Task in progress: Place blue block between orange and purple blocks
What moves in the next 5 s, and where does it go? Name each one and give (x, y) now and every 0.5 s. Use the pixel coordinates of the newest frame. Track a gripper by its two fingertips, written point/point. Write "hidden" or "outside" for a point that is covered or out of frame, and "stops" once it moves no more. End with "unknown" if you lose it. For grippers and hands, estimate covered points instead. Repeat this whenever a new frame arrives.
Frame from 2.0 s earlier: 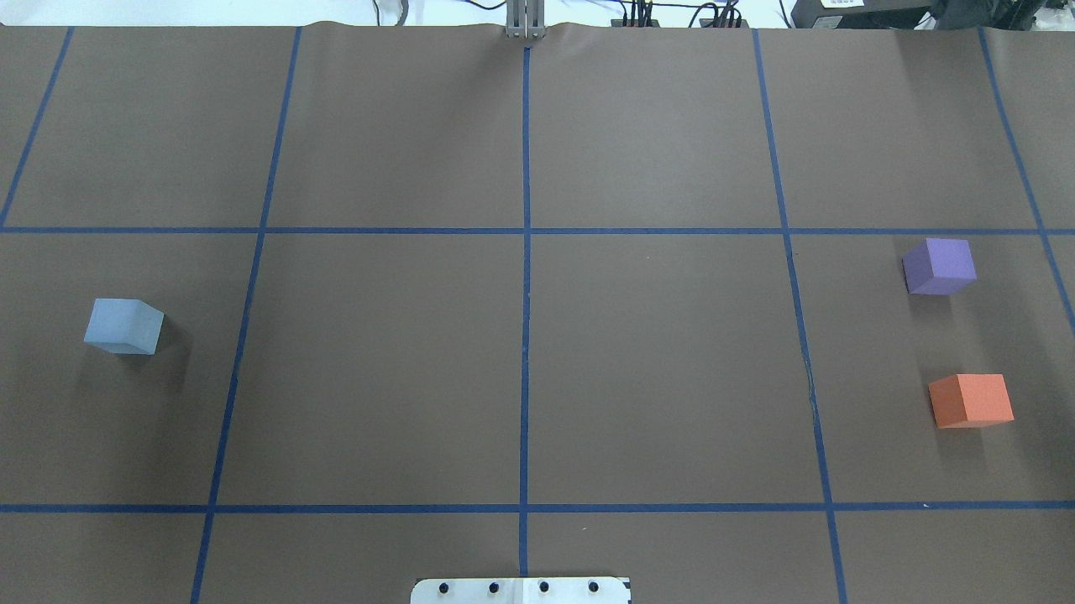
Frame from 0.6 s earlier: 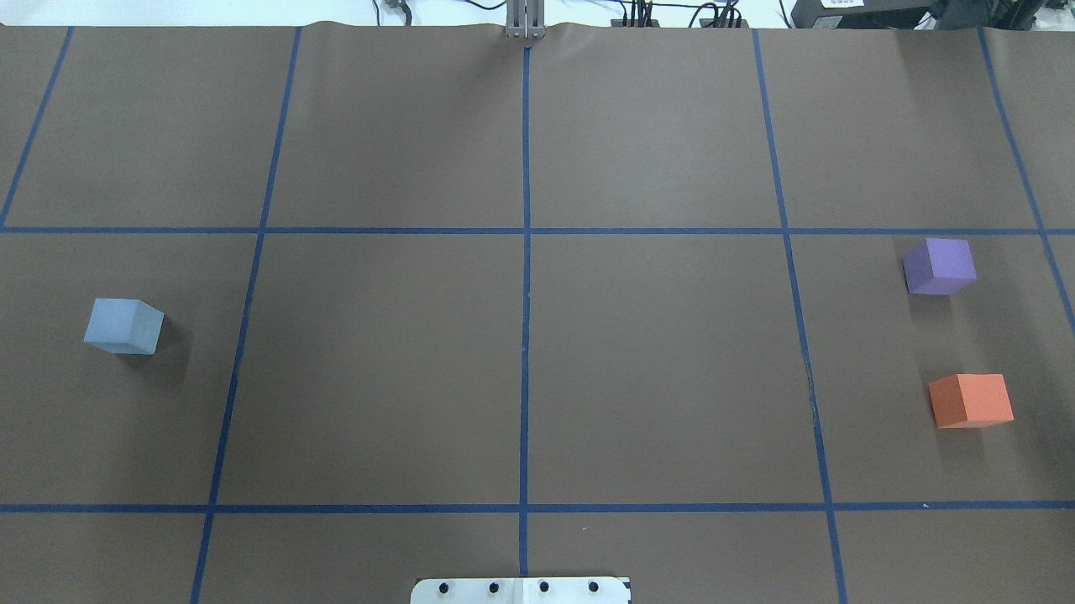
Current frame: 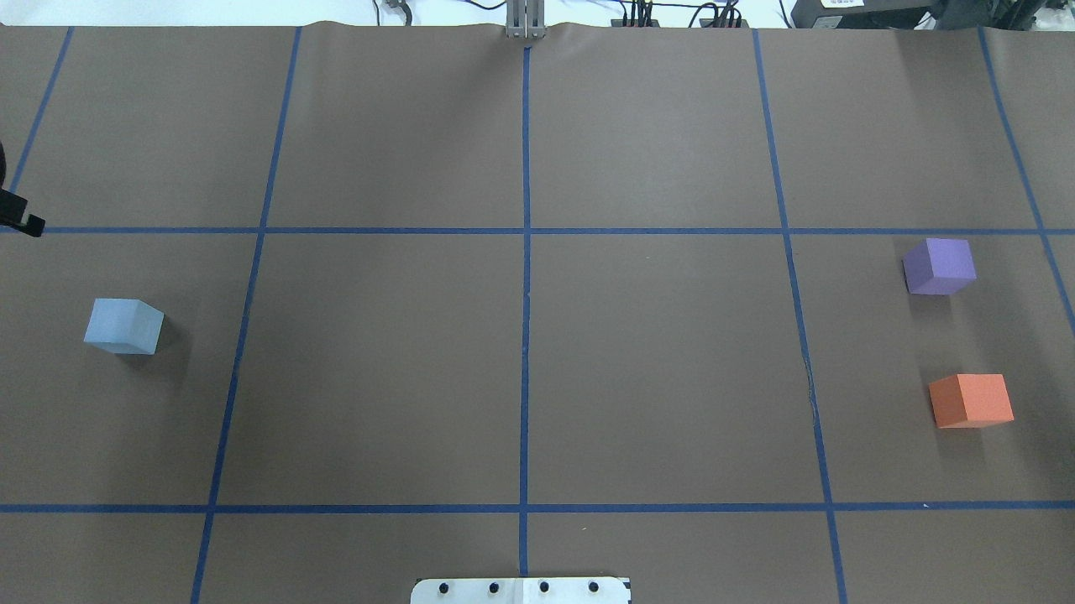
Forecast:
light blue block: (124, 325) (124, 325) (124, 325) (124, 326) (126, 327) (133, 320) (168, 293) (291, 244) (428, 234) (492, 249) (512, 267)
robot's left gripper: outside/(26, 225) (39, 275)/(104, 273) (70, 303)/(135, 302) (78, 318)/(143, 318) (88, 329)/(148, 329) (108, 322)/(147, 323) (145, 292)/(184, 293) (258, 238)/(300, 237) (417, 232)/(458, 229) (486, 251)/(523, 250) (491, 275)/(527, 274)

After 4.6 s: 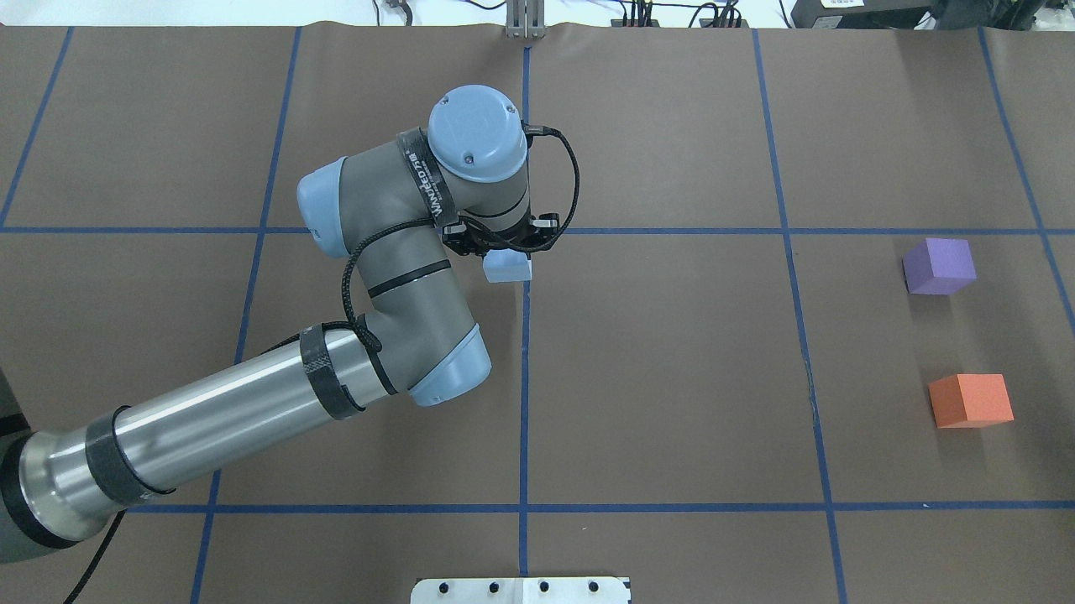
light blue block: (507, 253) (513, 271) (520, 283) stops
robot's left gripper: (488, 257)/(525, 256) (493, 279)/(529, 278) (500, 287)/(542, 286) (483, 253)/(545, 251) (391, 178)/(451, 184) (215, 146)/(276, 153) (48, 139)/(112, 148) outside/(51, 155) stops
robot's right gripper: outside outside outside outside (1039, 156)/outside (812, 134)/(879, 143) (597, 196)/(669, 205) (496, 249)/(563, 256) (486, 269)/(549, 274) (494, 277)/(555, 281) (501, 281)/(561, 285)

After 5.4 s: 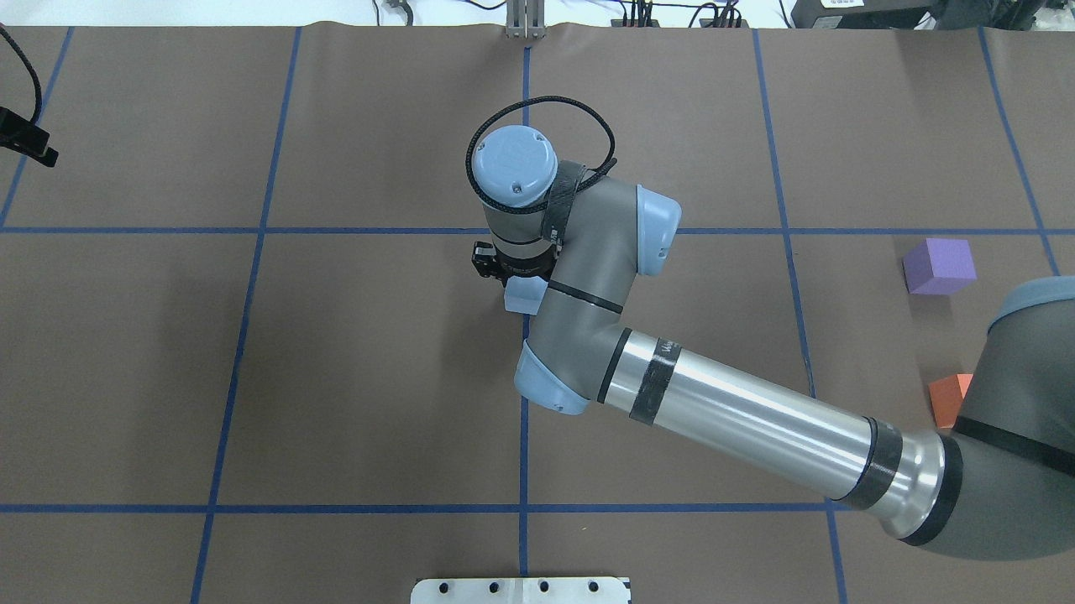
light blue block: (527, 287) (525, 276) (615, 250) (775, 230) (903, 232) (972, 269) (988, 285) (973, 302) (964, 318) (950, 329) (946, 332)
robot's right gripper: (504, 282)/(557, 287) (503, 276)/(540, 282) (571, 243)/(613, 245) (746, 222)/(791, 217) (885, 228)/(928, 223) (952, 267)/(993, 263) (961, 282)/(1002, 279) (948, 300)/(987, 296) (939, 319)/(977, 315) (926, 327)/(963, 323) (922, 331)/(959, 326)

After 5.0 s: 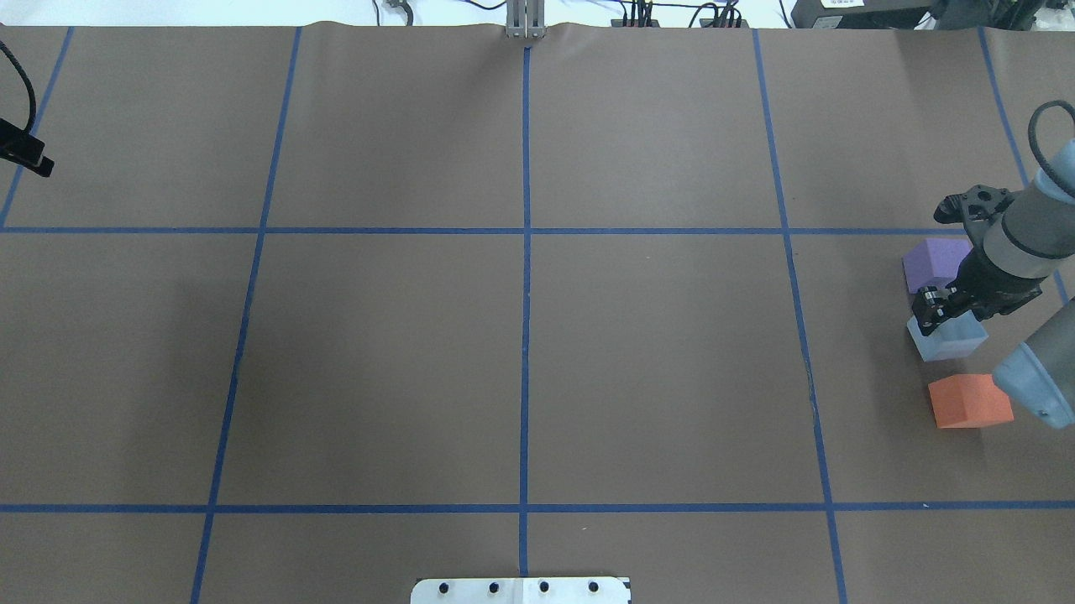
robot's left gripper: outside/(42, 168) outside/(42, 169) outside/(42, 169) outside/(36, 166) outside outside outside outside outside stops
robot's right gripper: (921, 331)/(959, 326) (923, 331)/(961, 326) (913, 314)/(977, 306) (956, 257)/(1025, 253) (1016, 208)/outside (1059, 208)/outside outside outside outside outside outside

